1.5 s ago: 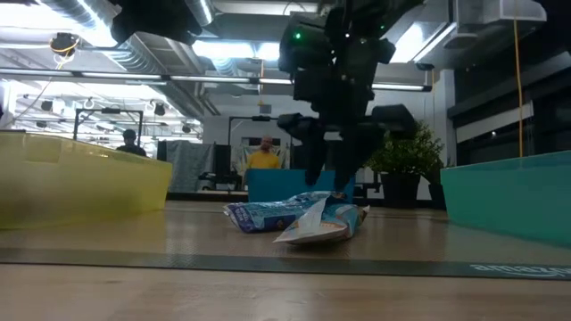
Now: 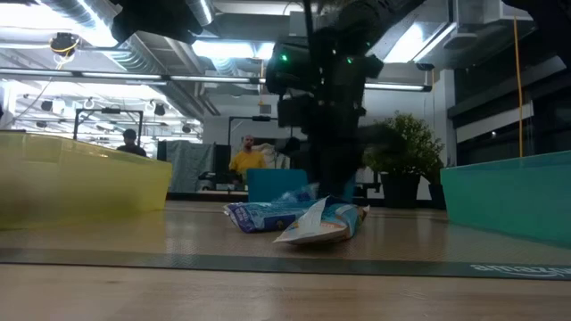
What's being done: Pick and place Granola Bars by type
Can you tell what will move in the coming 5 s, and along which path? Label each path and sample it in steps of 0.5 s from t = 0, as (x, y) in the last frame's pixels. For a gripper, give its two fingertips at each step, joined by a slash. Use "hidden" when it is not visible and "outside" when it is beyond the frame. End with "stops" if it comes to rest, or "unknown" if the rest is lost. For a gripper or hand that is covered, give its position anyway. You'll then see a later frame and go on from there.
light blue granola bar: (313, 196) (323, 109) (327, 45) (319, 39) (310, 78) (308, 119) (308, 152) hidden hidden hidden hidden
robot's right gripper: (319, 206)/(314, 205) (313, 118)/(310, 119) (344, 35)/(341, 38) (327, 39)/(326, 41) (318, 54)/(318, 55) (313, 129)/(314, 129) (316, 151)/(317, 152) (316, 175)/(317, 175) (315, 179)/(315, 179) (312, 170)/(314, 172) (322, 122)/(321, 126)

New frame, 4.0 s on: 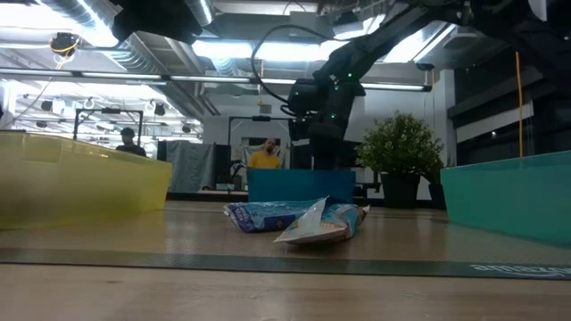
blue and purple granola bar: (275, 216) (275, 216) (275, 216) (275, 216) (275, 216) (275, 216) (275, 216) (275, 216) (275, 216) (291, 182) (320, 112)
robot's right gripper: (315, 179)/(315, 179) (312, 170)/(314, 172) (322, 122)/(321, 126) (381, 39)/(371, 48) (381, 4)/(361, 13) (342, 35)/(319, 43) (309, 130)/(292, 133) (307, 186)/(287, 187) (295, 225)/(277, 222) (291, 208)/(284, 207) (304, 57)/(302, 60)

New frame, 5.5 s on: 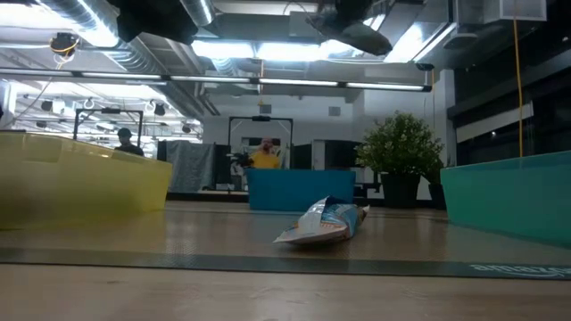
blue and purple granola bar: (350, 34) (352, 41) (320, 104) hidden hidden hidden hidden hidden hidden hidden hidden
robot's right gripper: (339, 24)/(338, 27) (343, 31)/(343, 34) (311, 92)/(312, 93) (302, 143)/(303, 143) (294, 172)/(295, 173) (293, 175)/(295, 177) (304, 165)/(307, 168) (320, 76)/(319, 81) outside outside (373, 15)/(341, 24)

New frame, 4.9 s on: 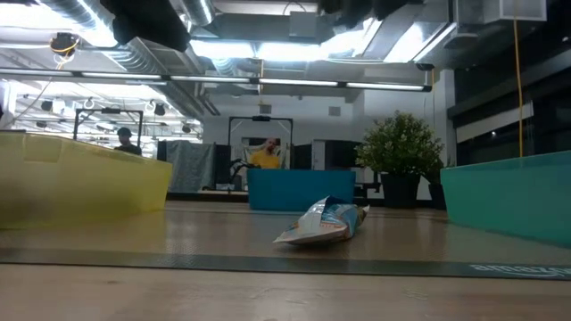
teal, white and orange granola bar: (326, 223) (326, 223) (325, 222) (322, 216) (319, 210) (334, 178) (377, 108) (419, 38) (487, 9) (530, 71) hidden
robot's right gripper: (380, 10)/(354, 19) (349, 104)/(305, 105) (361, 180)/(315, 177) (363, 229)/(316, 221) (348, 229)/(323, 224) (315, 144)/(306, 142) (320, 73)/(316, 76) (437, 58)/(434, 63) (509, 13)/(505, 21) outside outside

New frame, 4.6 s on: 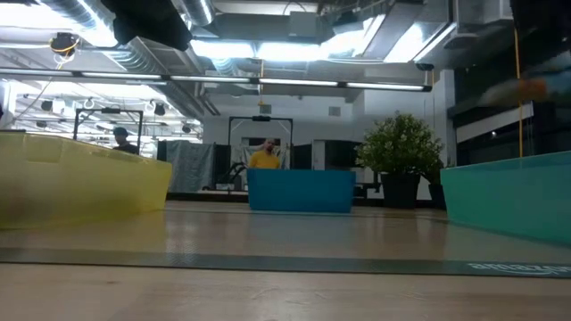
robot's left gripper: (188, 49)/(190, 42) (188, 49)/(190, 42) (189, 49)/(192, 43) (189, 49)/(192, 43) (196, 40)/(200, 32) outside (200, 12)/(200, 12) (181, 67)/(181, 67) (157, 103)/(157, 103) (158, 127)/(158, 127) (157, 136)/(157, 136)
robot's right gripper: outside outside outside outside (565, 97)/(553, 117) outside (452, 57)/(452, 57) (468, 37)/(468, 37) (472, 32)/(472, 32) (474, 28)/(474, 28) (444, 54)/(444, 54)

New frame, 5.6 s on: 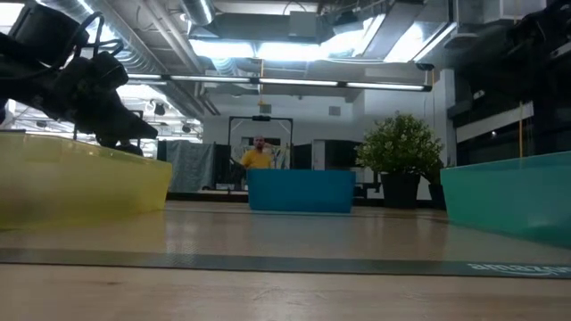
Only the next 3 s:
robot's right gripper: (462, 66)/(462, 66) (457, 71)/(457, 71) (457, 76)/(454, 78) stops

